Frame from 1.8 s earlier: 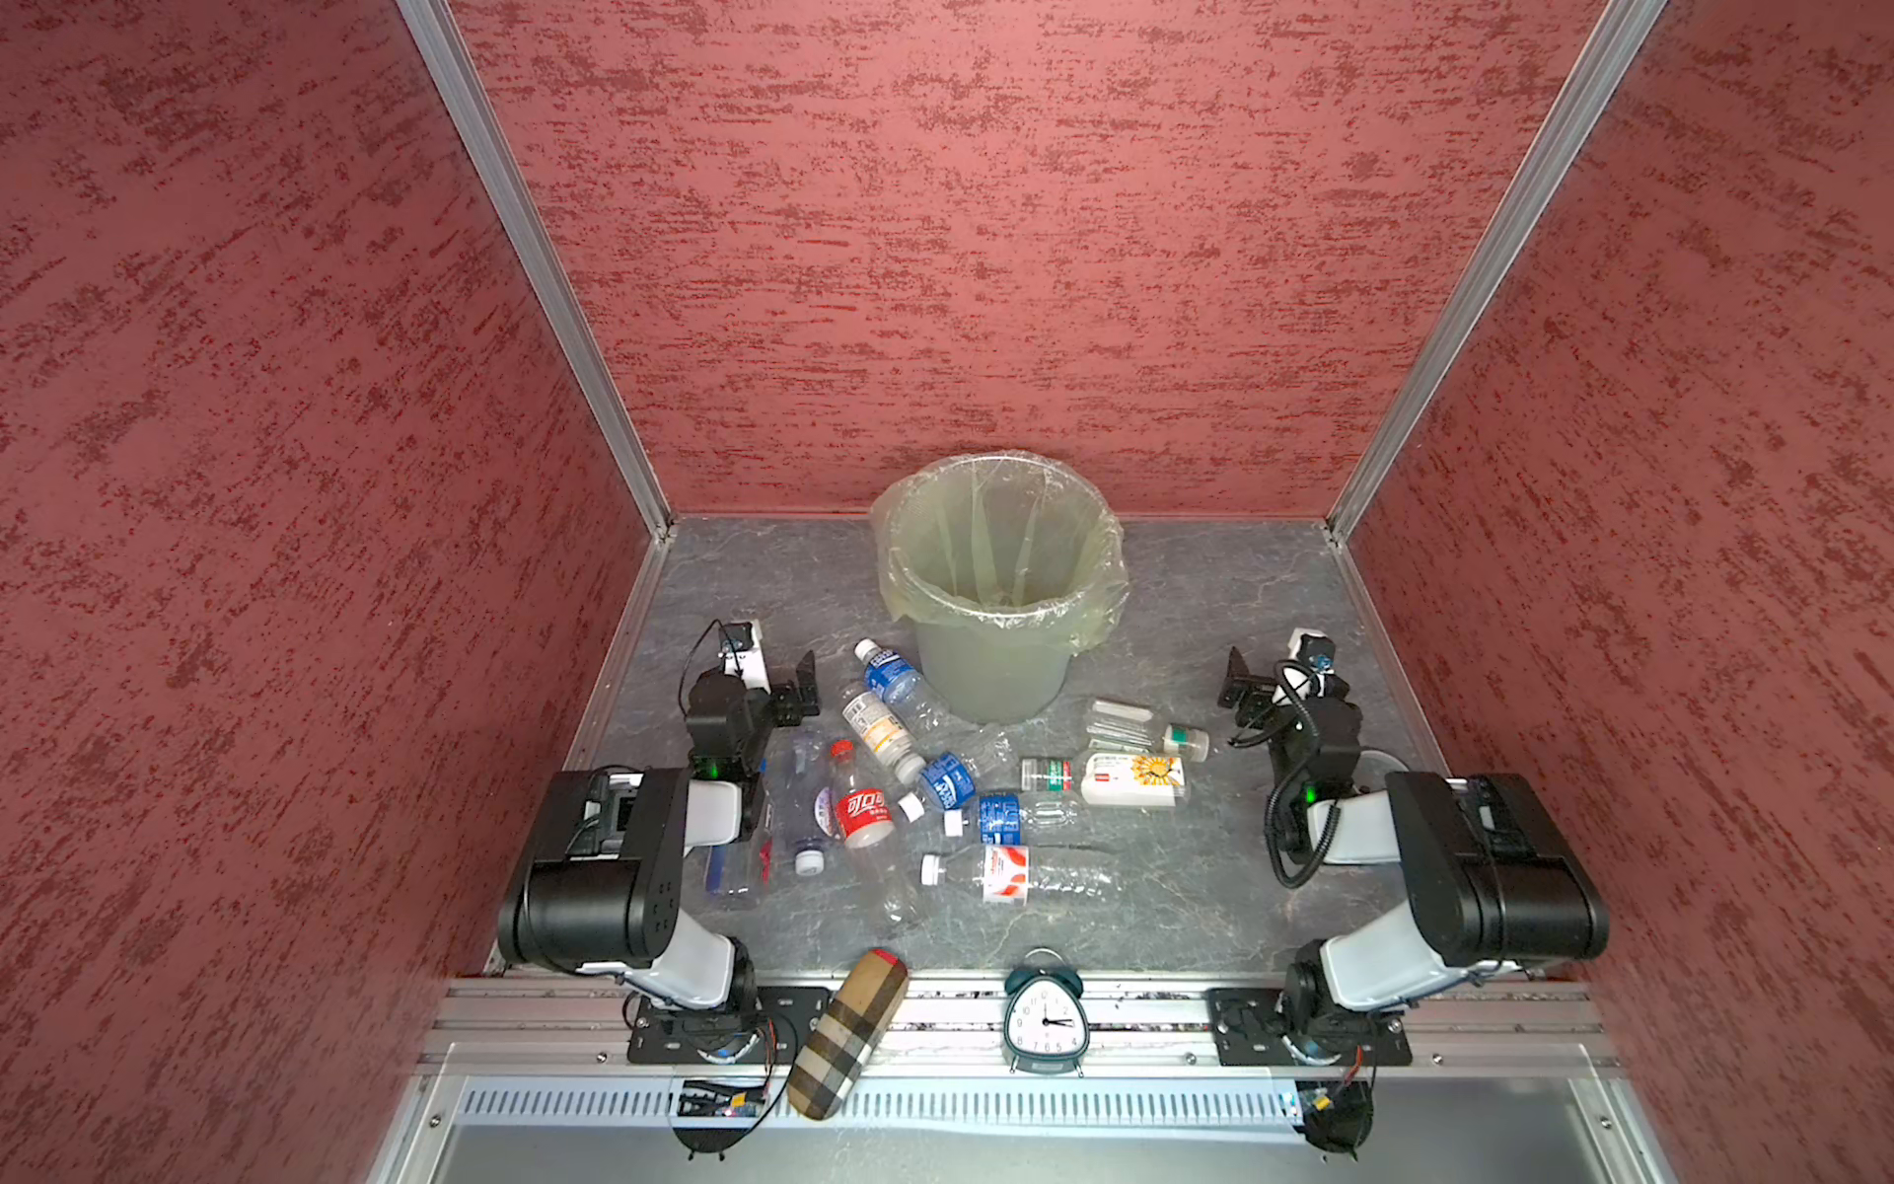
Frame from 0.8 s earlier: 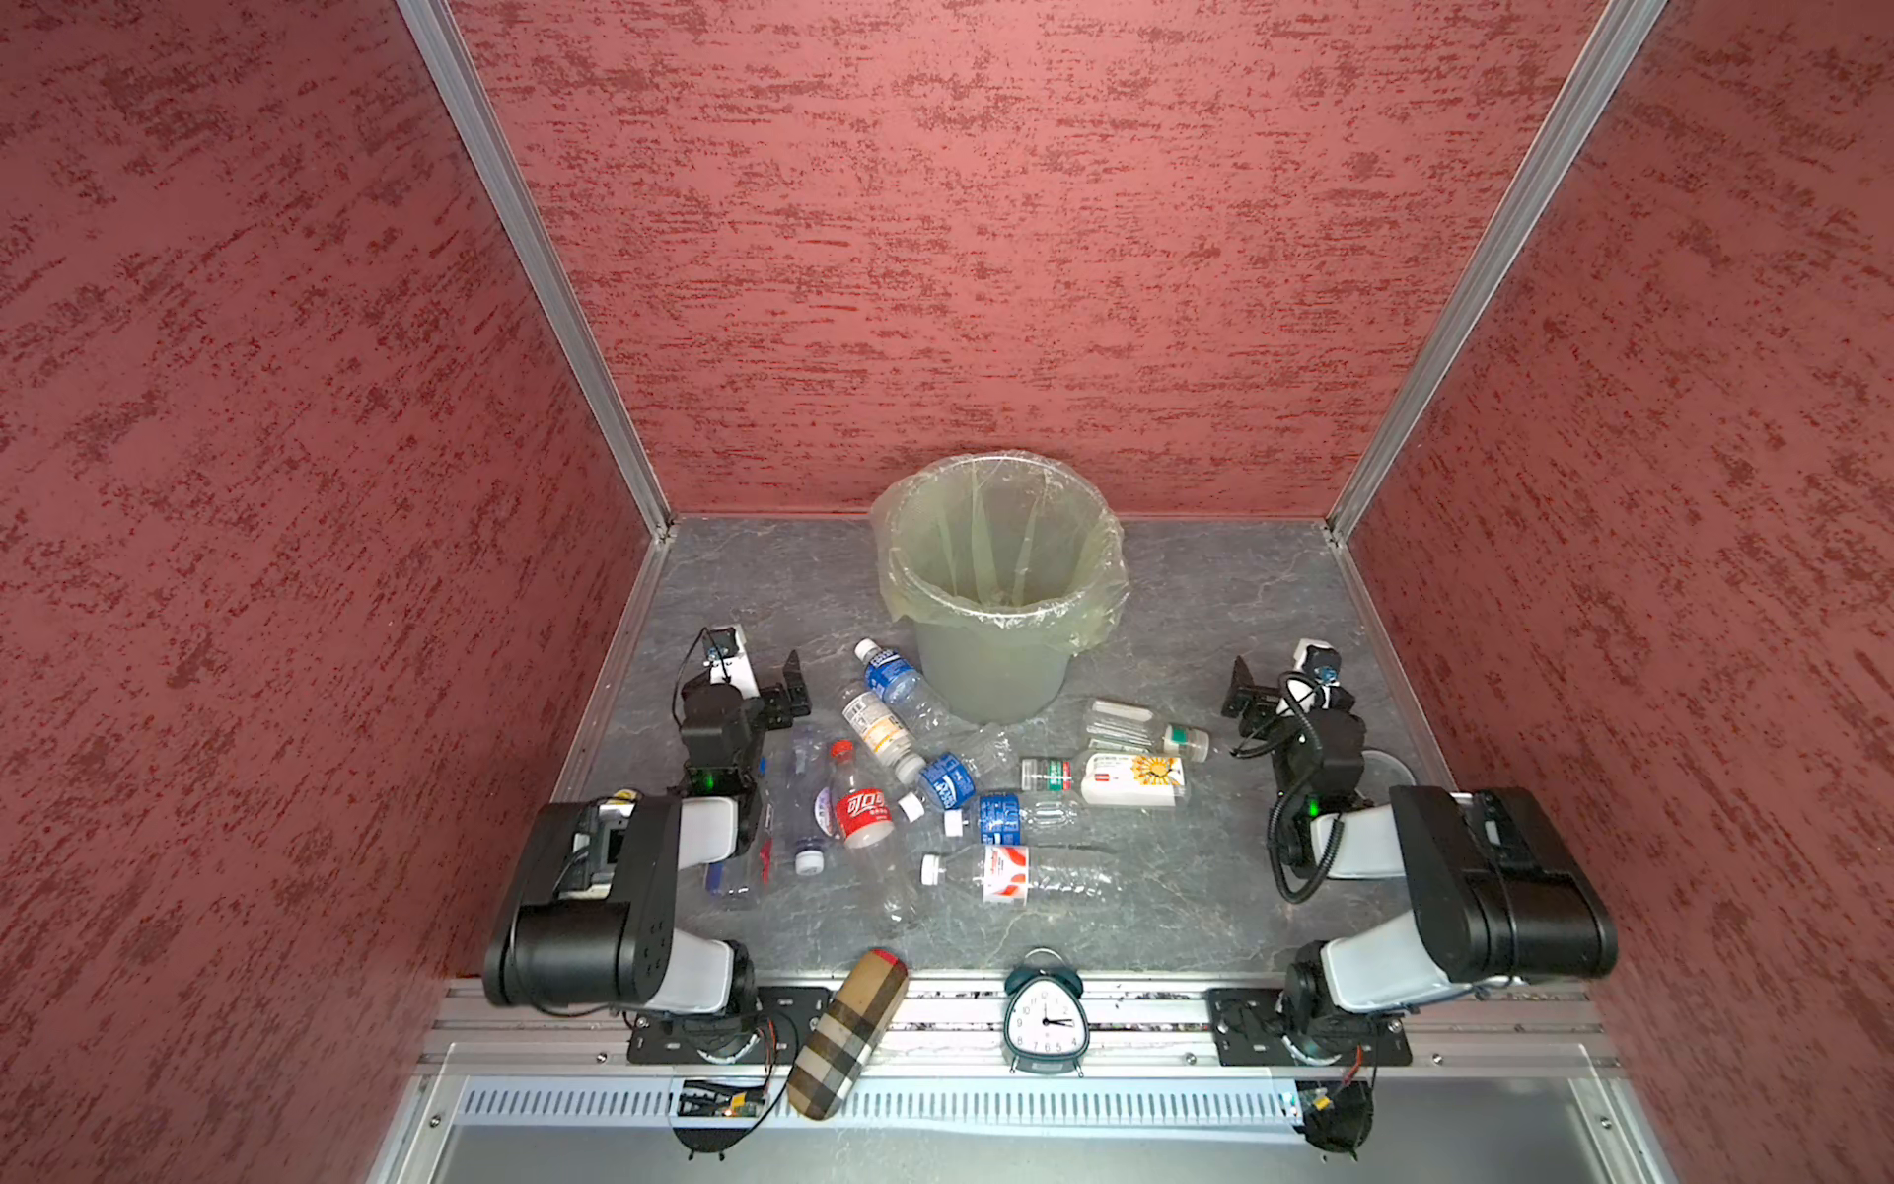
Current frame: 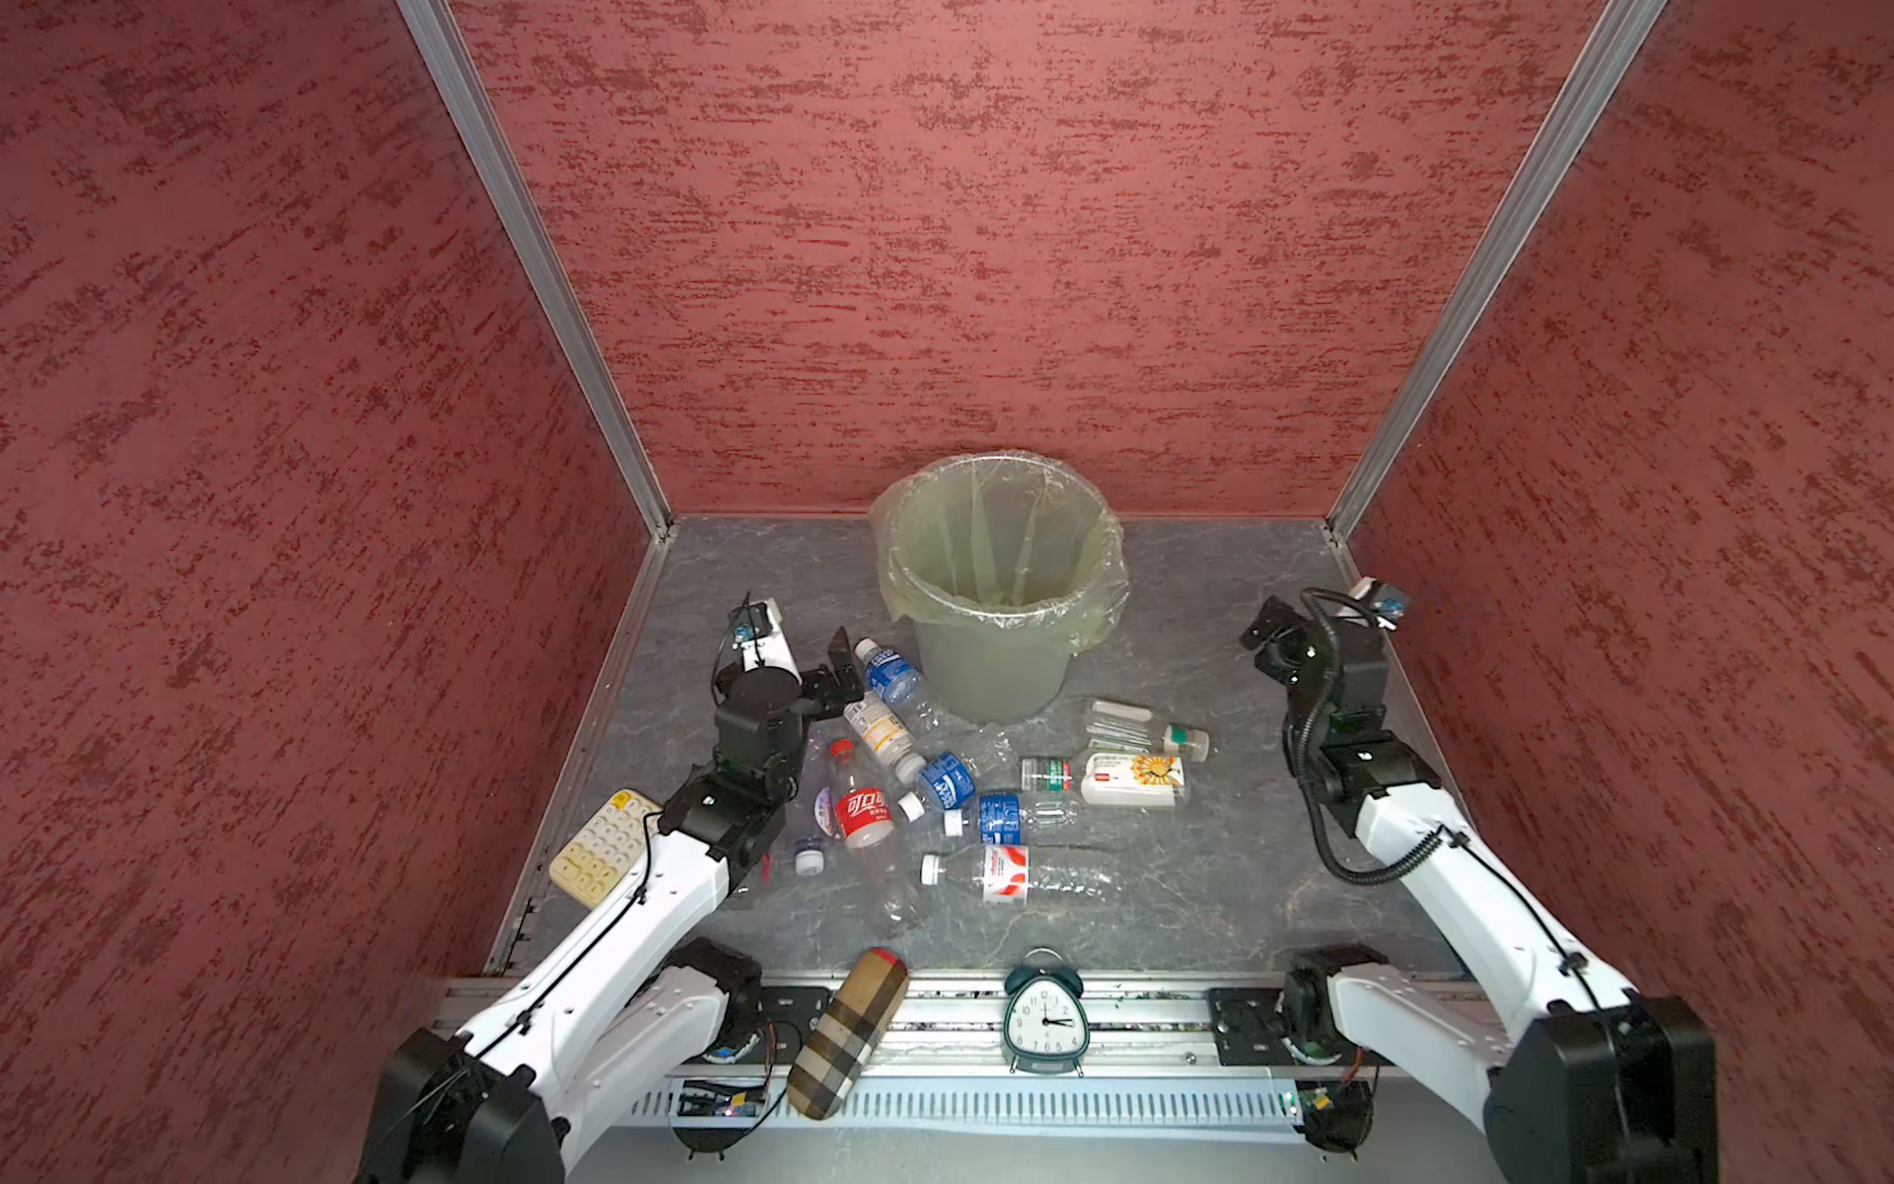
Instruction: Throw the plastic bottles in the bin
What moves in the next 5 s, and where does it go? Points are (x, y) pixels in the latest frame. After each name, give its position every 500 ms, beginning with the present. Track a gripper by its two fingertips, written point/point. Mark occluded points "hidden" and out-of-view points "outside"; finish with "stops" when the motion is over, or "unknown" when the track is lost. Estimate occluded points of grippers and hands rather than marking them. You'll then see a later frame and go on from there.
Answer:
blue-capped square bottle: (740, 844) (740, 844) (740, 844) (743, 844) (758, 841) (767, 839) (771, 834) (775, 830) (773, 811) (769, 777) (790, 736)
robot's left gripper: (764, 648)/(841, 632) (778, 683)/(847, 668) (740, 767)/(809, 736) (715, 828)/(778, 780) (724, 844)/(786, 796) (734, 848)/(786, 805) (742, 843)/(790, 801) (750, 842)/(793, 803) (755, 824)/(792, 795) (744, 780)/(785, 755) (779, 739)/(820, 729)
robot's right gripper: (1272, 600)/(1340, 642) (1192, 647)/(1269, 665) (1137, 684)/(1209, 688) (1126, 700)/(1198, 704) (1121, 705)/(1193, 709) stops

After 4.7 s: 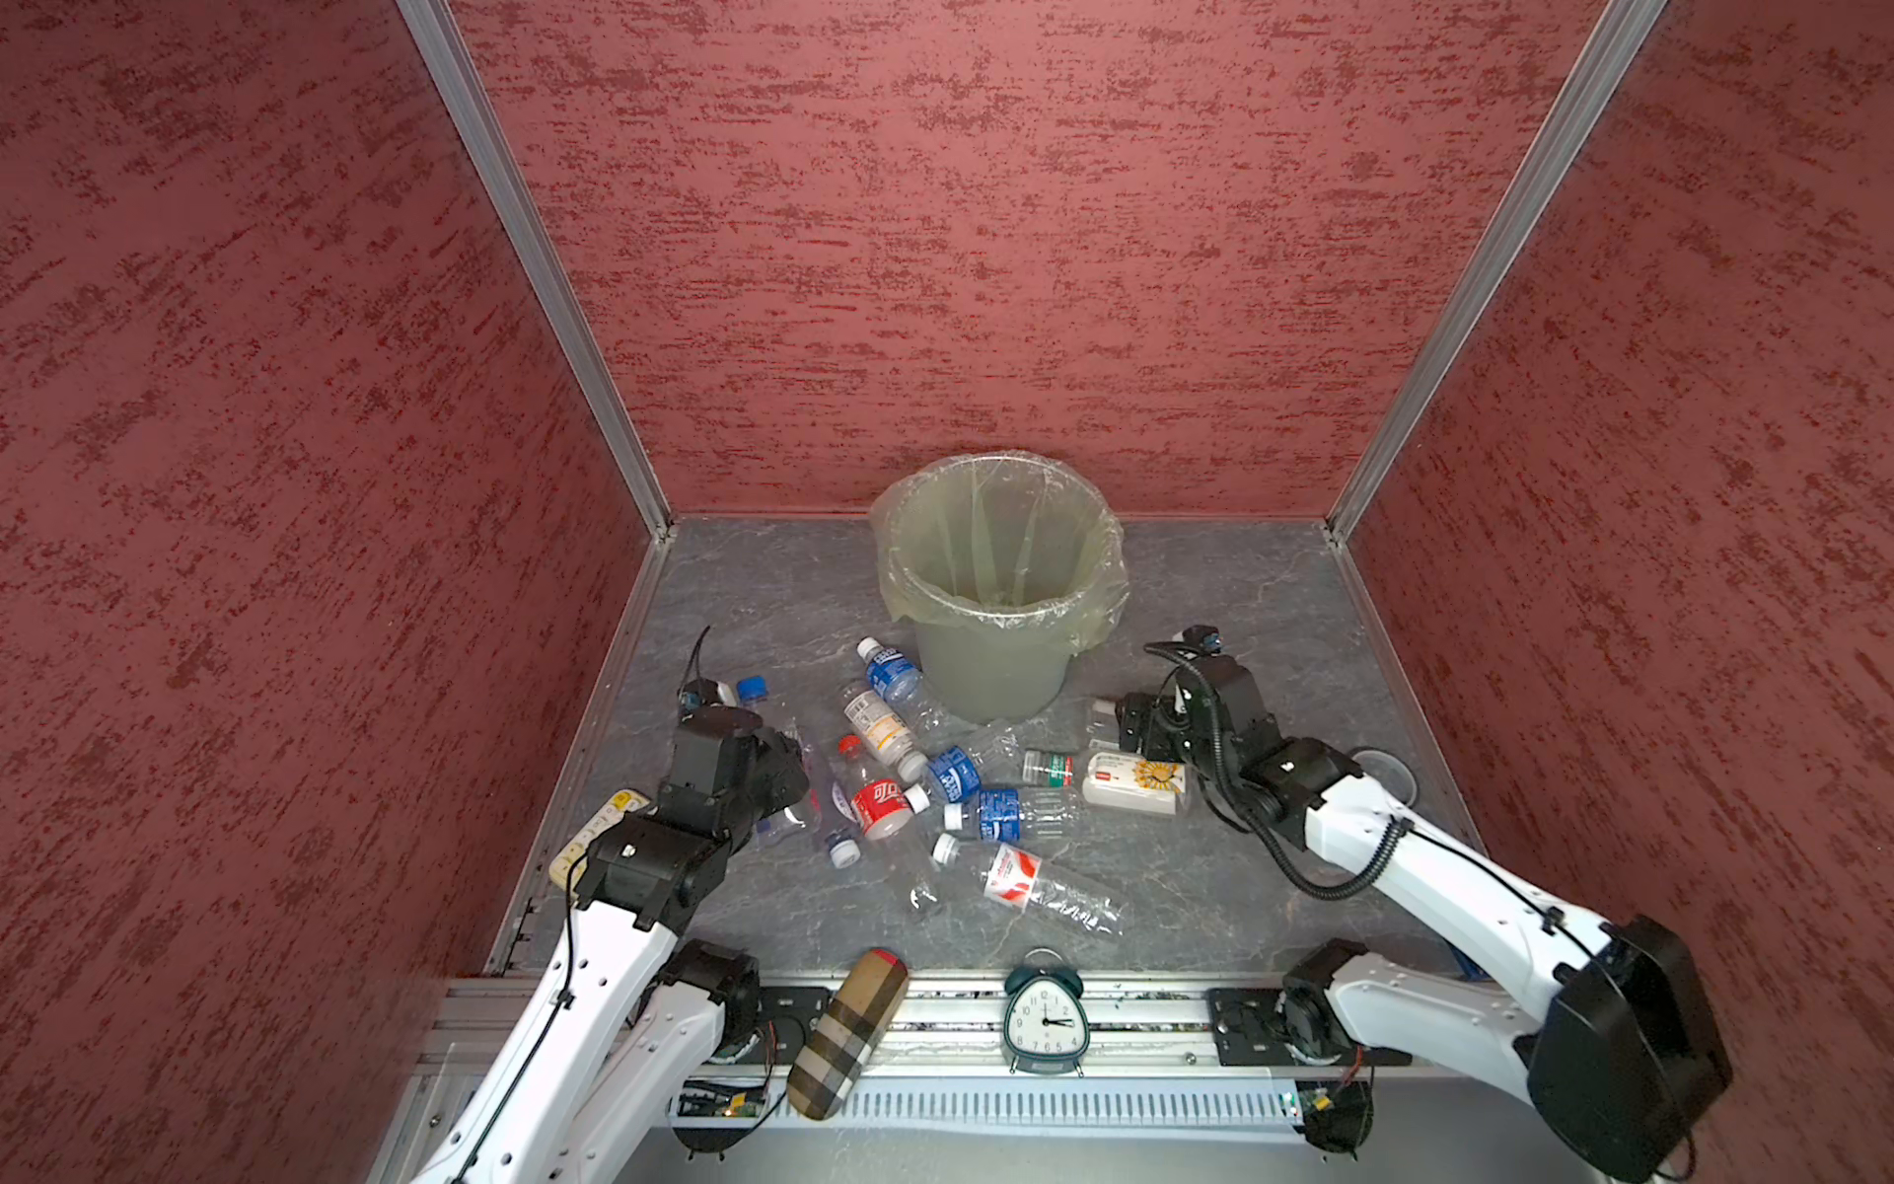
blue-capped square bottle: (767, 761) (805, 719) (873, 657) (997, 521) (1006, 645) stops
robot's left gripper: (755, 767)/(796, 748) (796, 726)/(836, 721) (857, 655)/(896, 662) (925, 442)/(1003, 448) (872, 446)/(954, 454) (845, 552)/(918, 555) (833, 651)/(900, 650) (833, 700)/(893, 695) (831, 720)/(886, 712) stops
robot's right gripper: (1116, 707)/(1183, 711) (1116, 716)/(1184, 719) (1119, 718)/(1186, 721) (1120, 718)/(1185, 722) (1118, 726)/(1185, 729) (1051, 782)/(1113, 759) (1022, 863)/(1071, 823) (1020, 918)/(1069, 865) (1019, 916)/(1061, 867) (1026, 903)/(1049, 871) (1025, 888)/(1047, 858)

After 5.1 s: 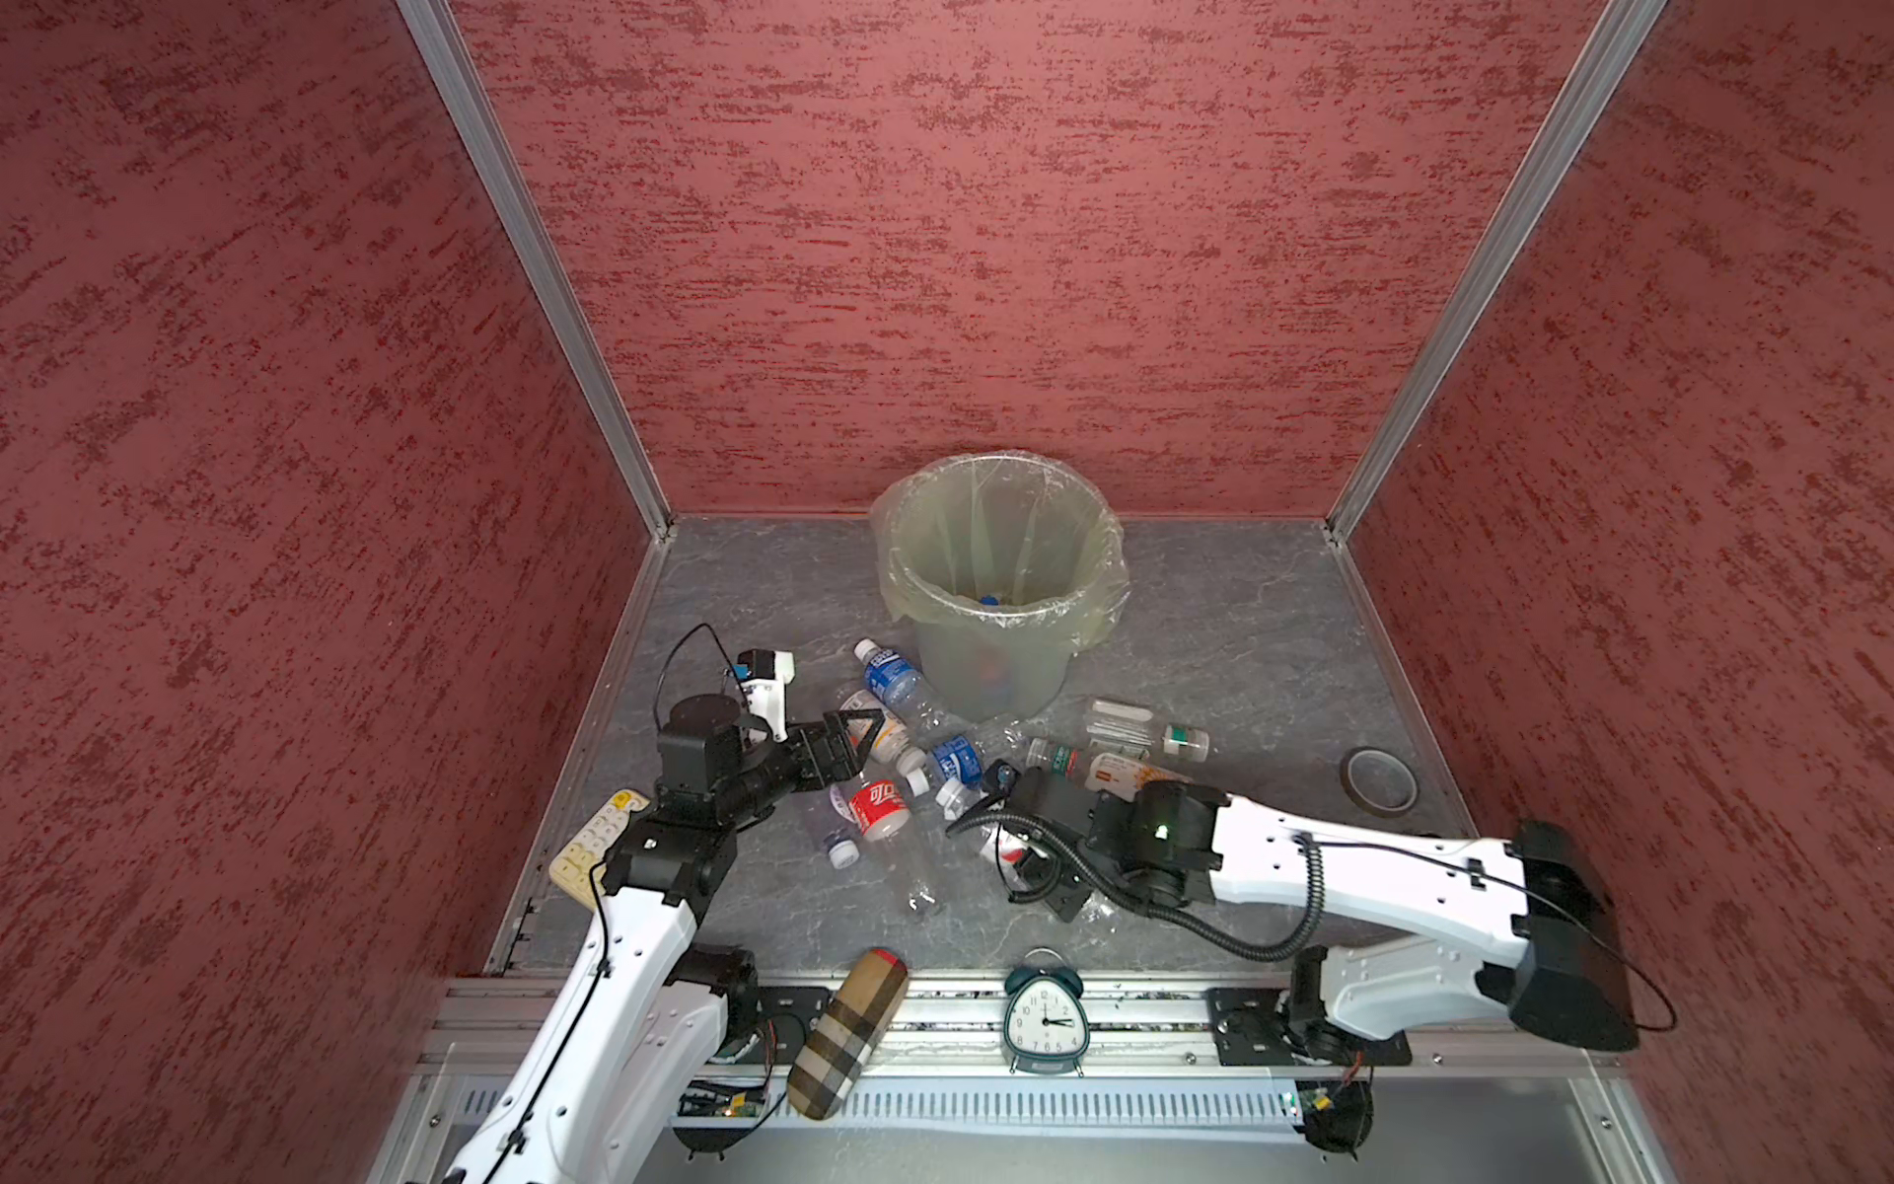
bottle with red and white label: (1033, 861) (1052, 771) (1116, 731) (1151, 524) (980, 577) (1009, 598) stops
white-capped bottle with blue label: (1006, 793) (1012, 825) stops
robot's left gripper: (828, 726)/(881, 716) (821, 735)/(876, 724) (815, 746)/(872, 733) (813, 760)/(871, 744) (804, 762)/(863, 743) (792, 776)/(852, 748) (780, 794)/(835, 762) (782, 791)/(835, 761) (787, 801)/(837, 774) (794, 804)/(837, 781) (800, 775)/(832, 758)
robot's right gripper: (1023, 877)/(1046, 847) (1058, 794)/(1089, 775) (1099, 749)/(1135, 736) (1116, 553)/(1158, 550) (1002, 462)/(1087, 452) (1079, 451)/(1170, 443) (1078, 557)/(1159, 544) (1092, 614)/(1171, 604) (1090, 646)/(1166, 636) (1092, 661)/(1164, 651) (1100, 682)/(1169, 672)

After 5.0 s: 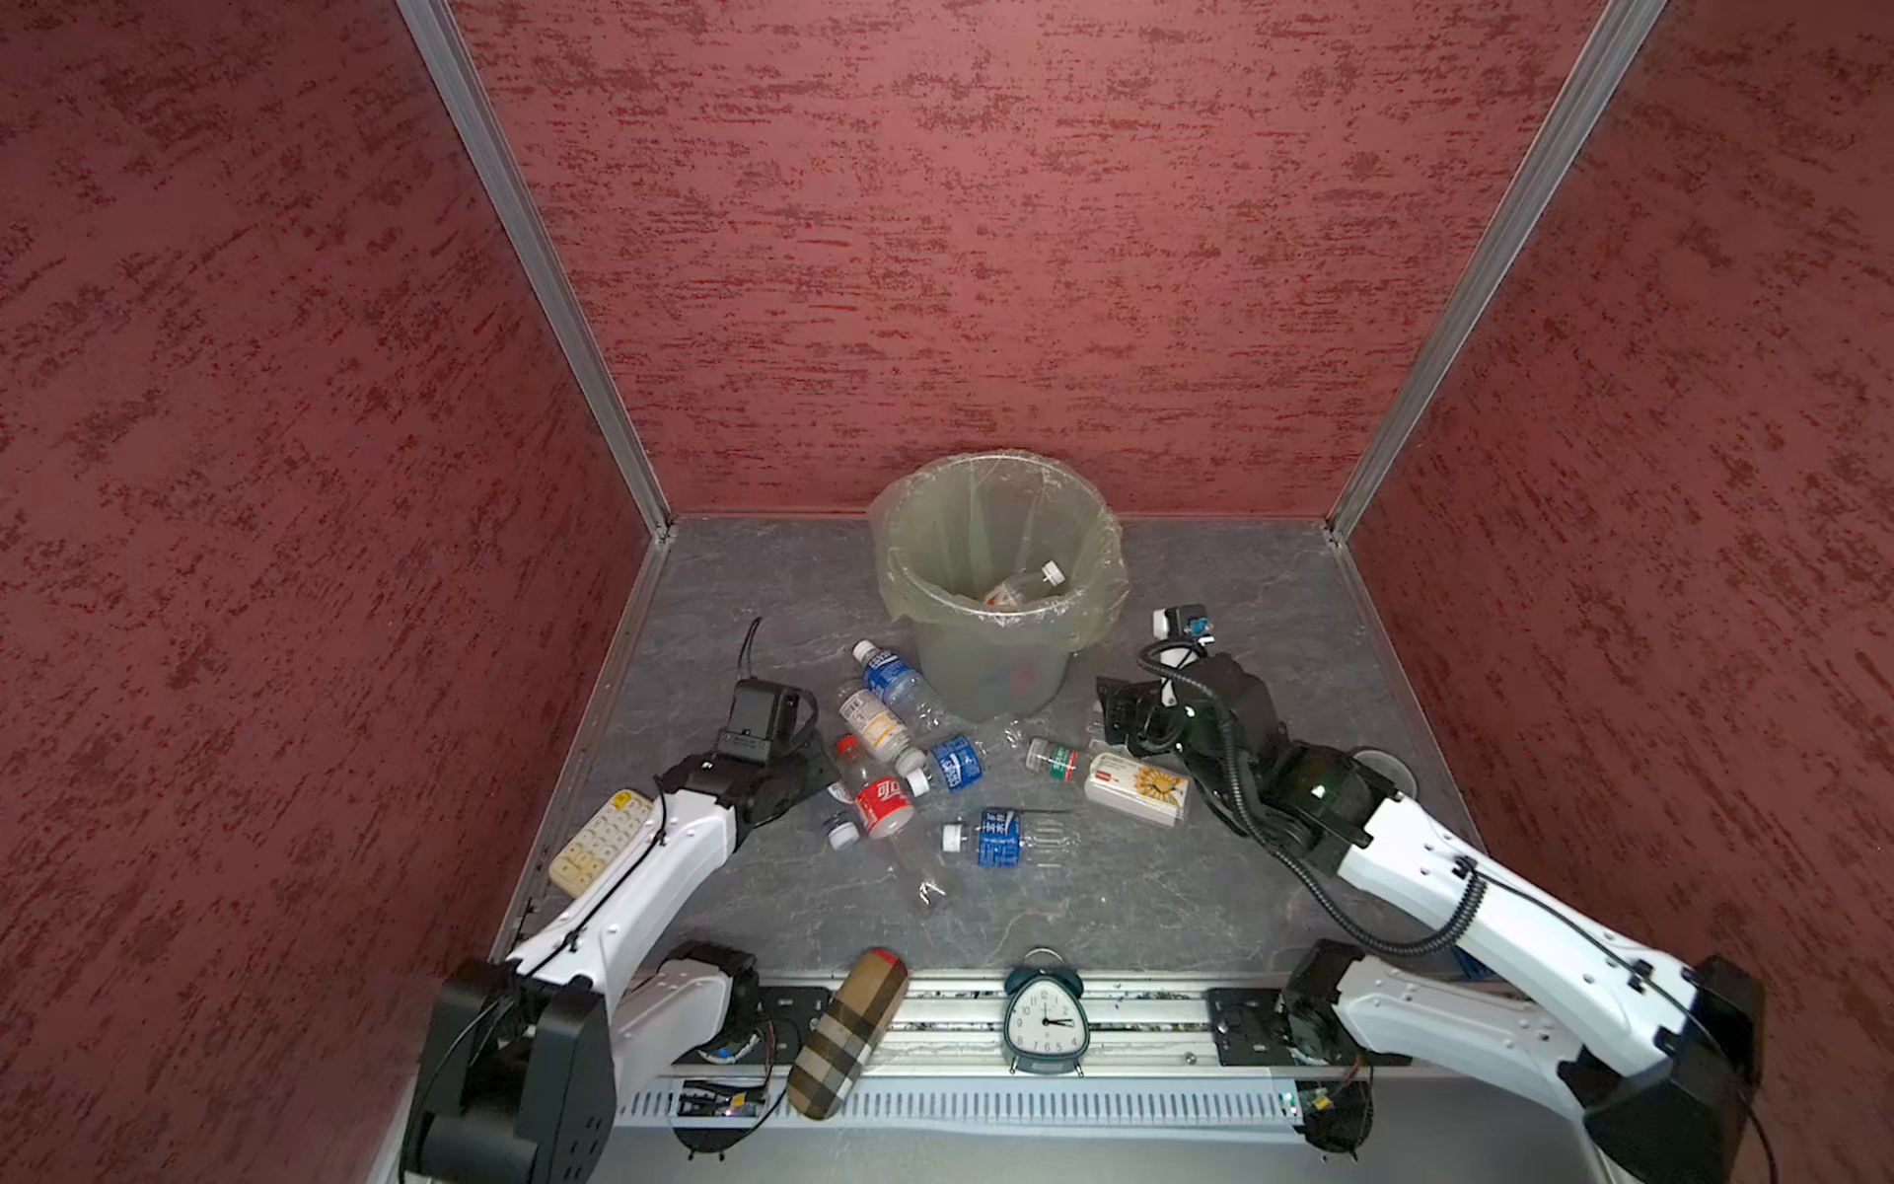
clear bottle with purple label: (814, 784) (810, 761) (813, 750) (847, 667) (925, 609) (1022, 602) (1042, 601) stops
red-capped cola bottle: (894, 820) (894, 820) (894, 820) (894, 822) (889, 826) (881, 831) (874, 834) (864, 837) stops
robot's left gripper: (800, 775)/(832, 758) (794, 748)/(824, 735) (802, 737)/(833, 731) (814, 688)/(848, 689) (928, 448)/(1001, 448) (879, 466)/(956, 471) (825, 561)/(895, 551) (813, 643)/(878, 630) (811, 718)/(874, 701) (806, 751)/(869, 730) (799, 767)/(862, 742)
robot's right gripper: (1100, 682)/(1169, 672) (1094, 730)/(1159, 717) (1085, 738)/(1148, 723) (1077, 745)/(1139, 729) (1065, 753)/(1129, 735) (1030, 786)/(1092, 753) (995, 844)/(1052, 793) (992, 860)/(1046, 807) (1001, 872)/(1044, 826) stops

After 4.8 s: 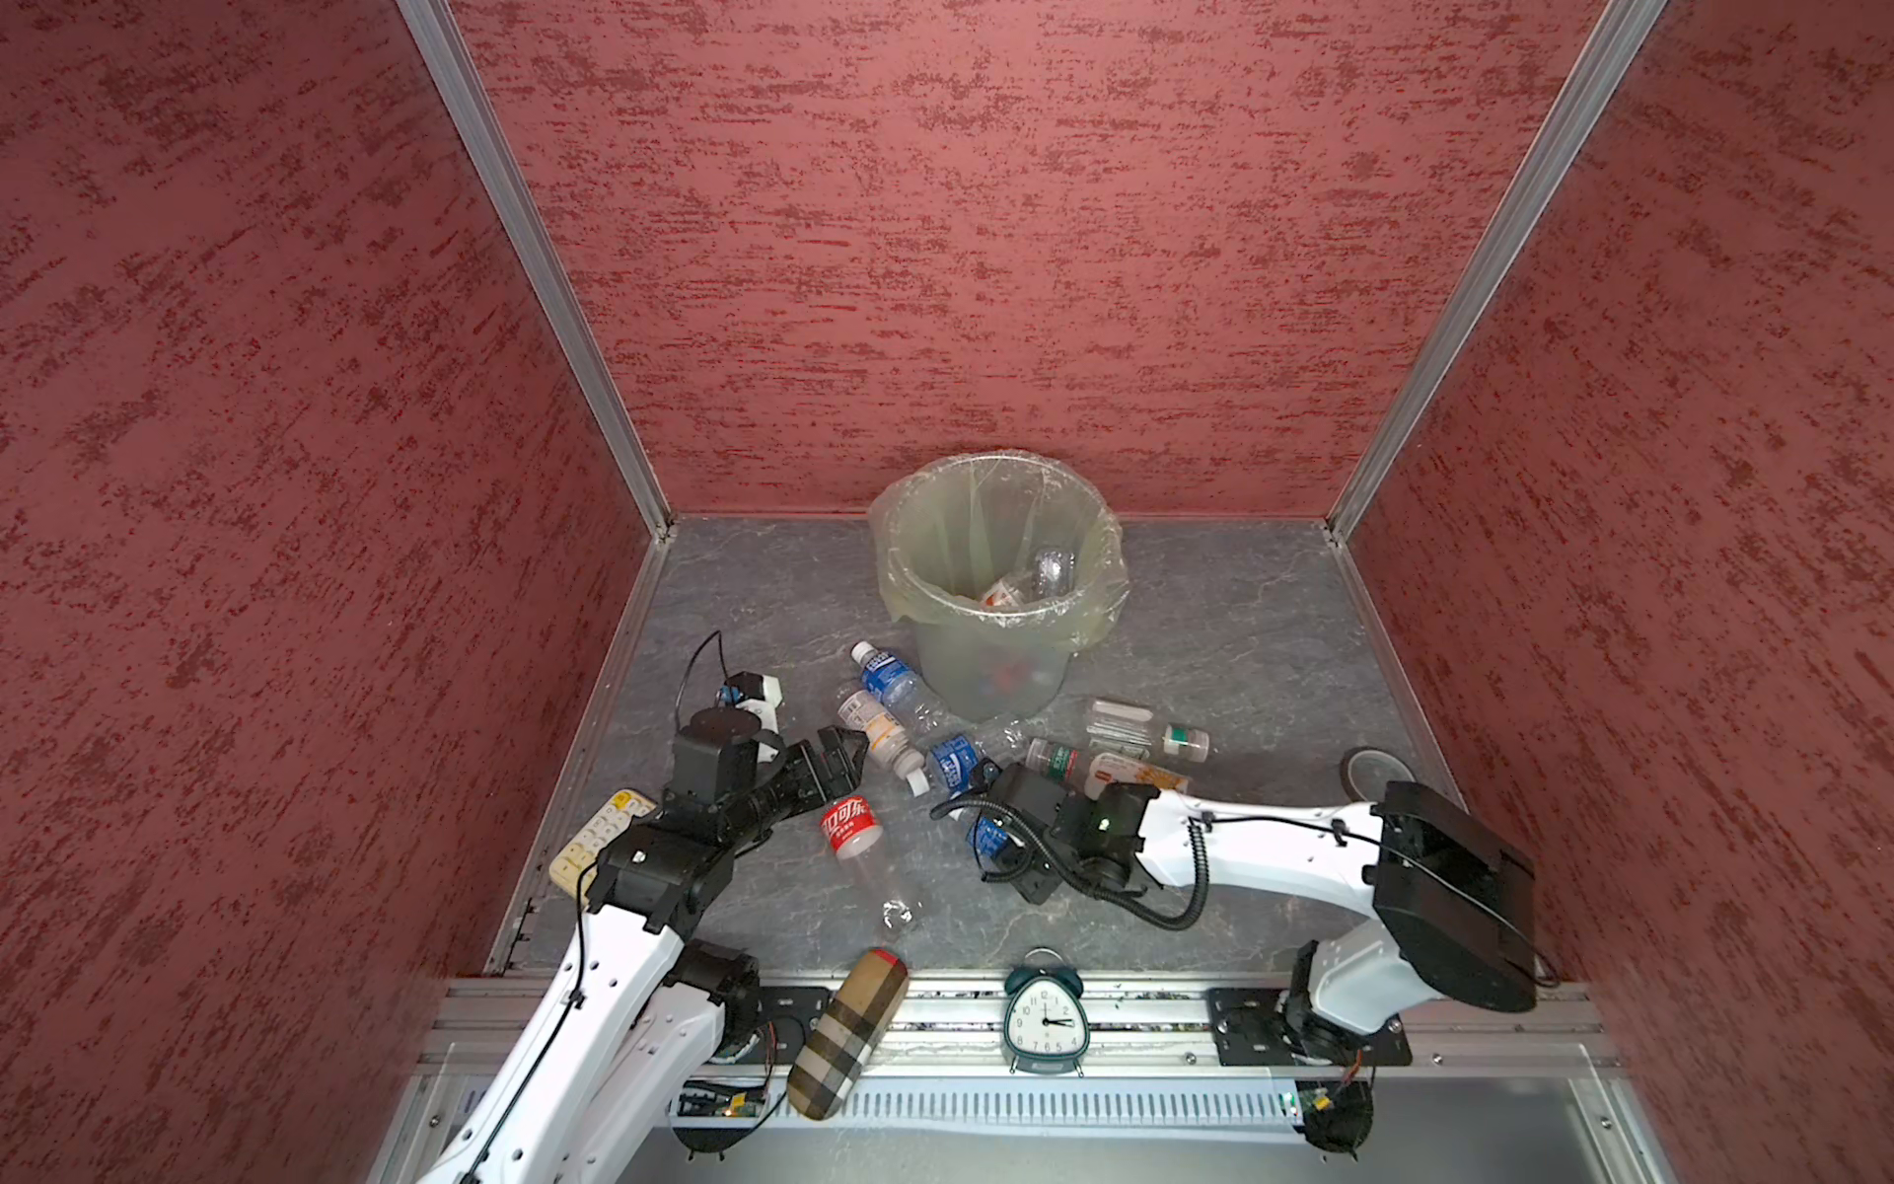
white-capped bottle with blue label: (1006, 850) (1021, 820) (1056, 799) (1095, 670) (1133, 542) (994, 541) (971, 574) stops
robot's left gripper: (802, 763)/(865, 739) (799, 778)/(862, 752) (806, 797)/(870, 771) (803, 809)/(868, 782) (803, 829)/(867, 802) (804, 832)/(866, 803) (807, 844)/(870, 814) (818, 852)/(880, 824) (827, 843)/(888, 816) (842, 838)/(895, 815) (859, 826)/(901, 805)
robot's right gripper: (1002, 868)/(1032, 835) (1015, 843)/(1047, 812) (1046, 822)/(1082, 797) (1096, 765)/(1133, 745) (1103, 555)/(1150, 548) (1006, 488)/(1088, 473) (1066, 514)/(1149, 498) (1092, 607)/(1172, 592) (1101, 649)/(1180, 638) (1104, 681)/(1180, 670) (1106, 684)/(1179, 674)

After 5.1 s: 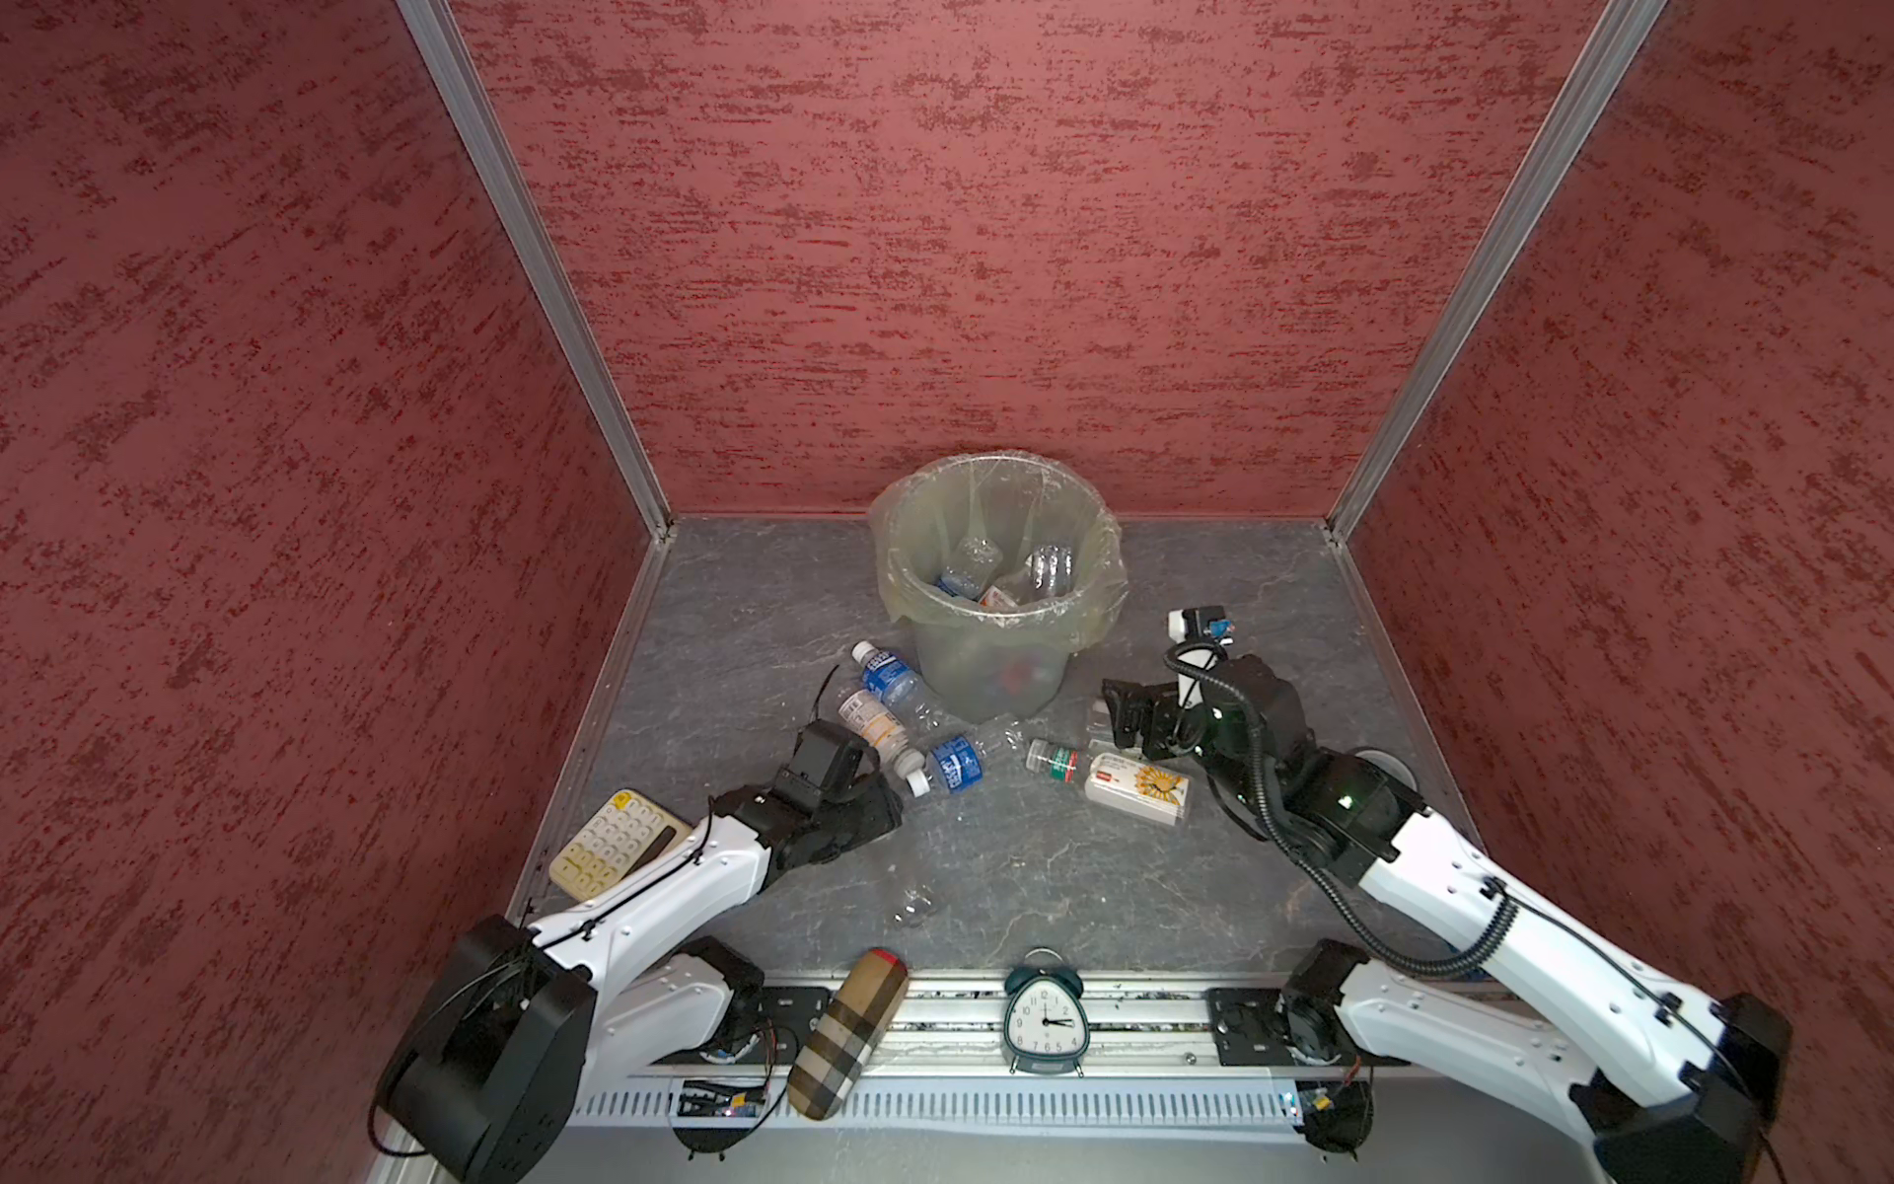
red-capped cola bottle: (876, 832) (876, 826) (872, 801) (849, 781) (824, 765) (813, 727) (886, 607) (990, 526) (1006, 577) stops
robot's left gripper: (859, 826)/(901, 806) (865, 825)/(905, 804) (859, 800)/(890, 783) (835, 779)/(865, 766) (804, 752)/(836, 745) (784, 722)/(819, 721) (857, 563)/(895, 562) (919, 427)/(994, 423) (881, 435)/(958, 434) (859, 558)/(927, 551) (829, 626)/(895, 616)
robot's right gripper: (1106, 684)/(1179, 674) (1105, 685)/(1177, 675) (1102, 687)/(1174, 676) (1097, 707)/(1163, 696) (1095, 737)/(1158, 727) (1086, 738)/(1148, 729) (1092, 744)/(1152, 735) (1104, 747)/(1167, 740) (1094, 777)/(1163, 768) (1087, 774)/(1157, 761) (1081, 775)/(1148, 762)

